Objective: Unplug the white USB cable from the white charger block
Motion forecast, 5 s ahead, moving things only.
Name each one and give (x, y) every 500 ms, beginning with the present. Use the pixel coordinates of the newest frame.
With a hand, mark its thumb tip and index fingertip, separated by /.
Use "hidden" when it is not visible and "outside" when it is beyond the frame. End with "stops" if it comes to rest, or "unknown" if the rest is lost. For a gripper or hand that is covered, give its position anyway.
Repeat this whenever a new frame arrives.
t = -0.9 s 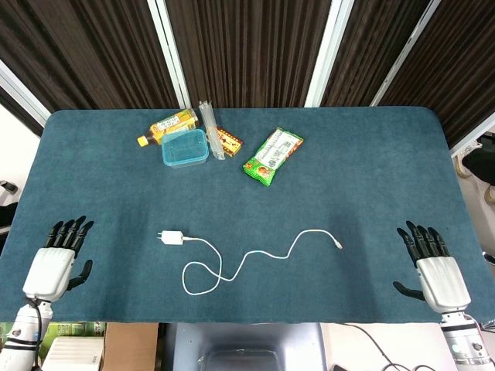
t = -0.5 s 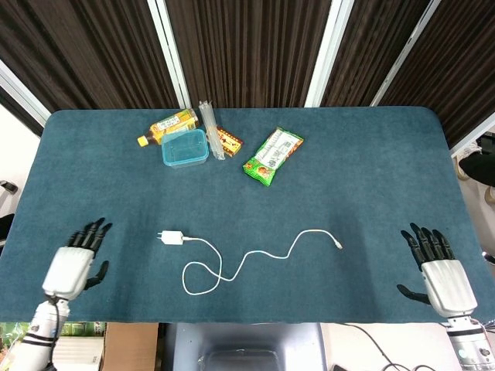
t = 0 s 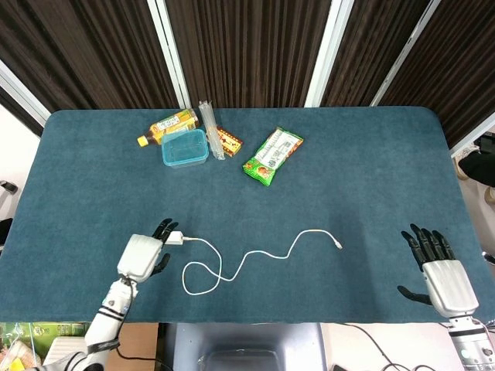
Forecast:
white charger block: (171, 238) (171, 238) (173, 237) (181, 239) (193, 244) (194, 245) (198, 247) (201, 250) stops
left robot hand: (169, 254)/(178, 223) (173, 249)/(180, 224) (177, 244)/(181, 225) (185, 246)/(187, 229) (195, 252)/(199, 235) (197, 253)/(201, 235) (201, 255)/(205, 238) (204, 258)/(208, 241) stops
right robot hand: (398, 287)/(401, 231) (398, 288)/(401, 232) (397, 290)/(399, 233) (368, 288)/(366, 238) (295, 277)/(288, 245) (241, 260)/(239, 241) (222, 253)/(222, 239) (217, 254)/(217, 243) (215, 256)/(216, 247) stops

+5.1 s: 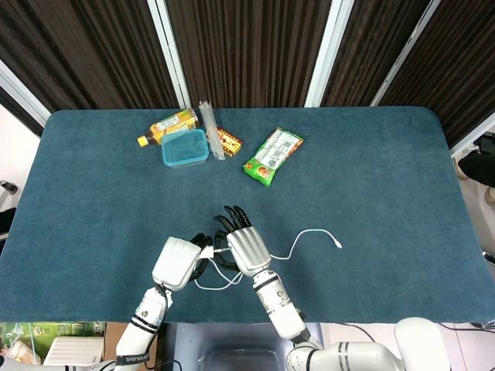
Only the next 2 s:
white charger block: (202, 252) (203, 251) (186, 233) (178, 230) (183, 232)
white USB cable: (254, 260) (255, 259) (261, 254) (272, 250) (270, 250)
left robot hand: (207, 259)/(210, 242) (208, 258)/(212, 241) (190, 240)/(193, 223) (182, 236)/(186, 220) (184, 239)/(192, 218)
right robot hand: (216, 254)/(217, 247) (224, 248)/(225, 241) (259, 235)/(261, 229) (280, 233)/(276, 217) (279, 233)/(270, 200)

